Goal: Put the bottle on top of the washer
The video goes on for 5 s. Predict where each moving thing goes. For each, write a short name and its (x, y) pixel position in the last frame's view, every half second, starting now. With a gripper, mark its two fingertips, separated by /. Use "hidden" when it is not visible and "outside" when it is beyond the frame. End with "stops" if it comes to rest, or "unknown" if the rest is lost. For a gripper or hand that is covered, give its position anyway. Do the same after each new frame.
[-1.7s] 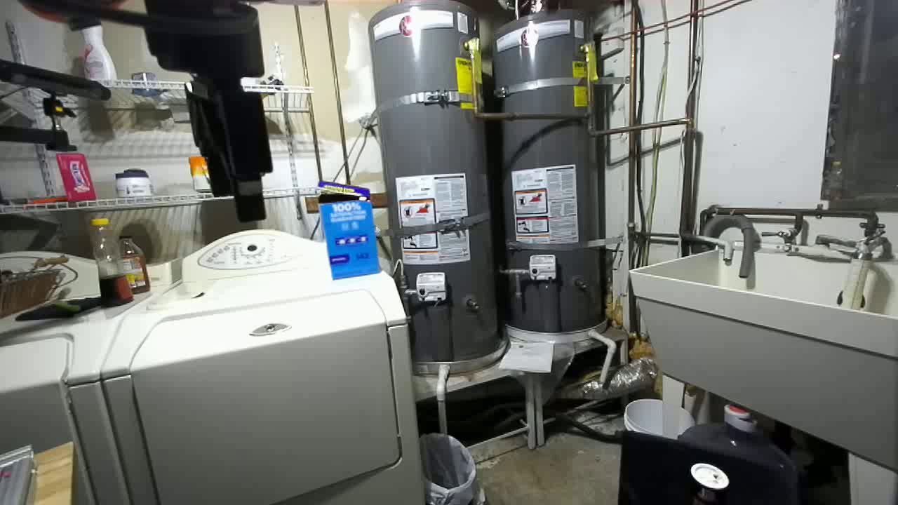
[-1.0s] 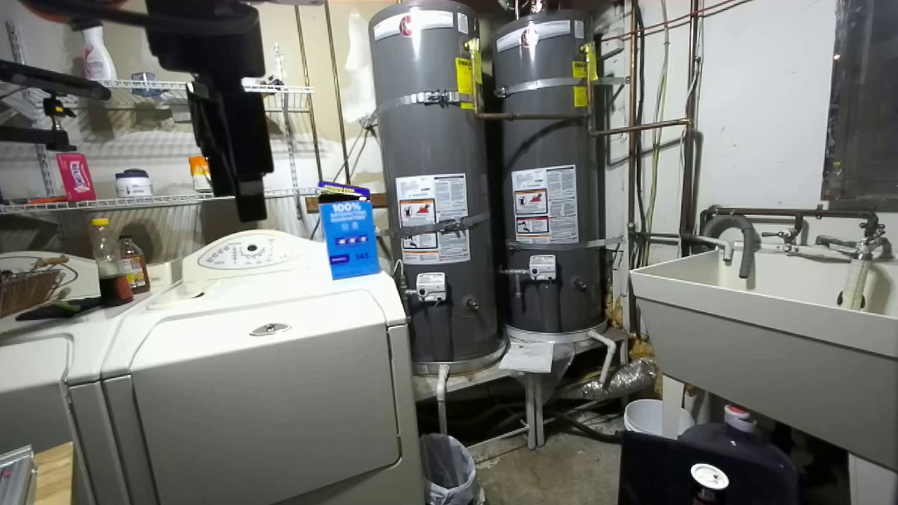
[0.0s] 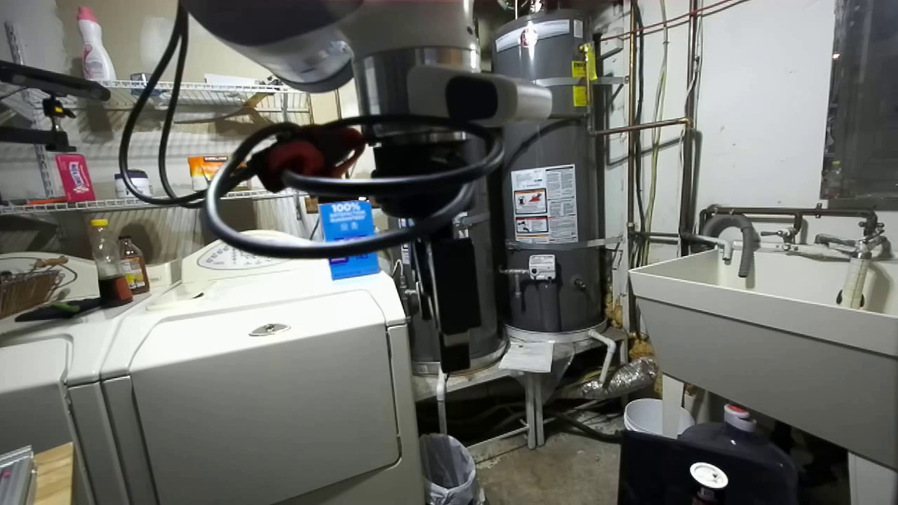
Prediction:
gripper: (453, 366)/(434, 319) (451, 359)/(431, 313) (466, 364)/(443, 318) (578, 410)/(513, 355) (668, 436)/(579, 374) (719, 457)/(623, 395) outside/(643, 468) outside outside/(724, 504) outside/(698, 498) outside

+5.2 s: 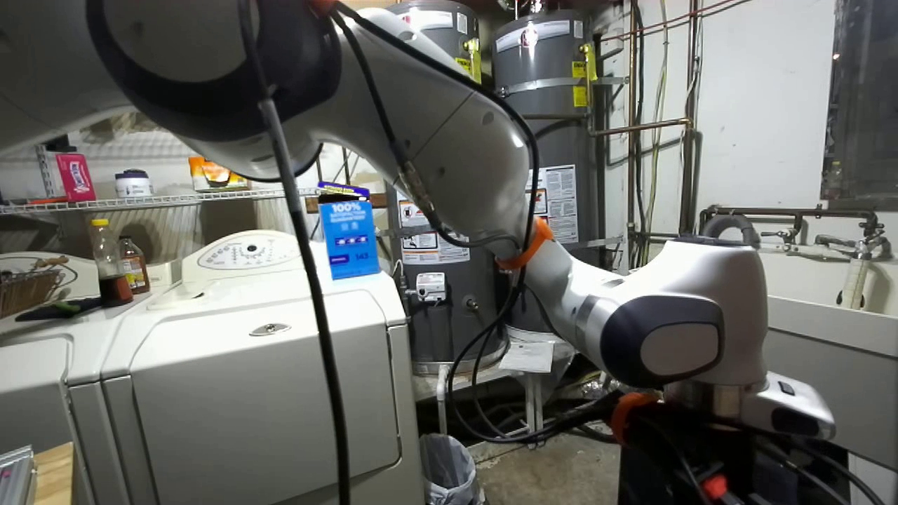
small grey bottle: hidden hidden hidden (643, 408) (586, 379) (542, 344) (506, 290) (439, 243) (401, 238) (356, 232) (291, 230)
gripper: outside outside outside (708, 479)/(674, 460) (587, 366)/(562, 361) (557, 359)/(532, 354) (521, 284)/(501, 286) (445, 237)/(429, 240) (399, 225)/(384, 228) (372, 230)/(358, 232) (288, 223)/(273, 222)

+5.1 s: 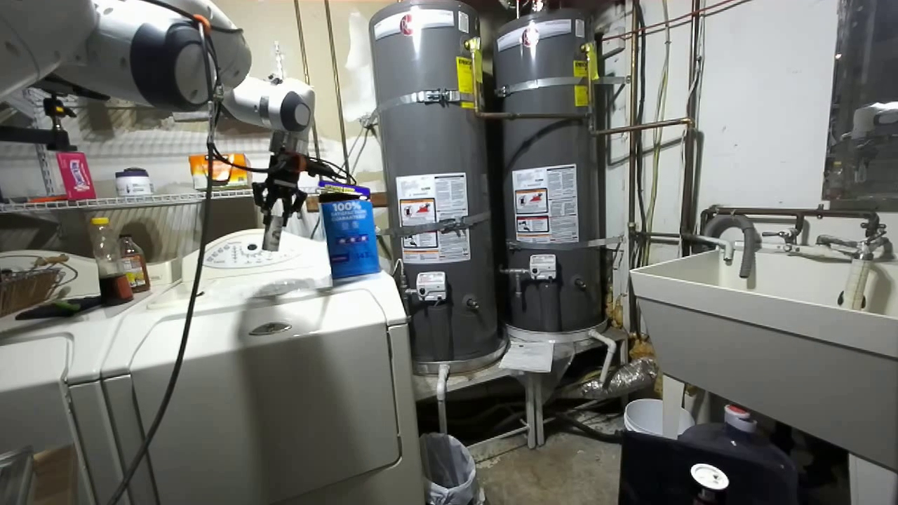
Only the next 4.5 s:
small grey bottle: (274, 230) (287, 243) (279, 251) (286, 252) (289, 256) (285, 262) (285, 266) stops
gripper: (282, 226)/(266, 225) (296, 236)/(282, 238) (283, 250)/(268, 251) (291, 247)/(278, 251) (294, 249)/(280, 253) (289, 257)/(274, 260) (294, 263)/(278, 266) (298, 268)/(275, 270) (298, 251)/(266, 256) (300, 218)/(270, 226)

